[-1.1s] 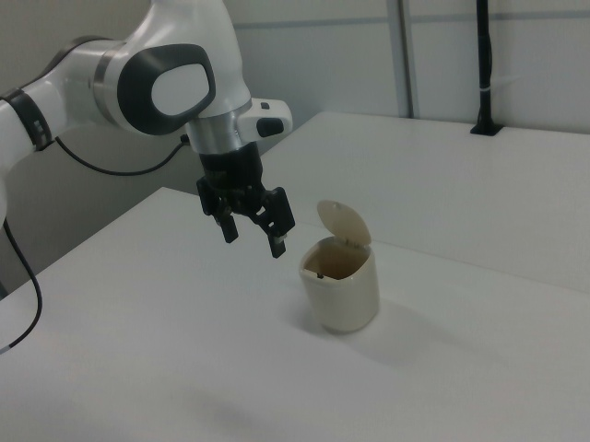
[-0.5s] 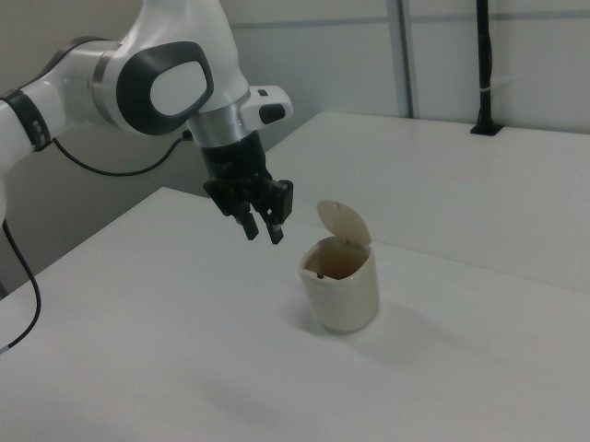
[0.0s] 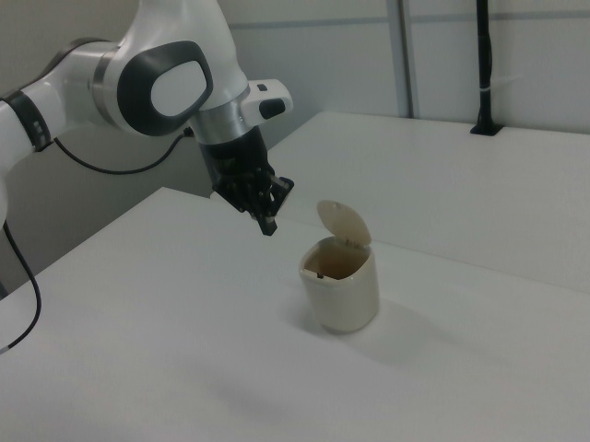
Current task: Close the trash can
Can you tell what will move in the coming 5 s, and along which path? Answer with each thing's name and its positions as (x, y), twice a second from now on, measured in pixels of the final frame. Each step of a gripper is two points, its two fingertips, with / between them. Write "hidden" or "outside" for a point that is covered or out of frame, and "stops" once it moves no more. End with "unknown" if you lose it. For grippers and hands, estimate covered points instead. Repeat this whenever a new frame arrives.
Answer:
cream trash can lid: (344, 223) (344, 223) (343, 225) (341, 238) (338, 250) (336, 257) stops
gripper: (273, 232)/(272, 232) (333, 171)/(333, 171) (348, 190)/(347, 190) (341, 213)/(340, 213) (338, 250)/(337, 250) (337, 269)/(337, 269) (328, 263)/(328, 263) (279, 256)/(278, 256) (267, 263)/(257, 261) (280, 264)/(247, 256) (284, 261)/(241, 251)

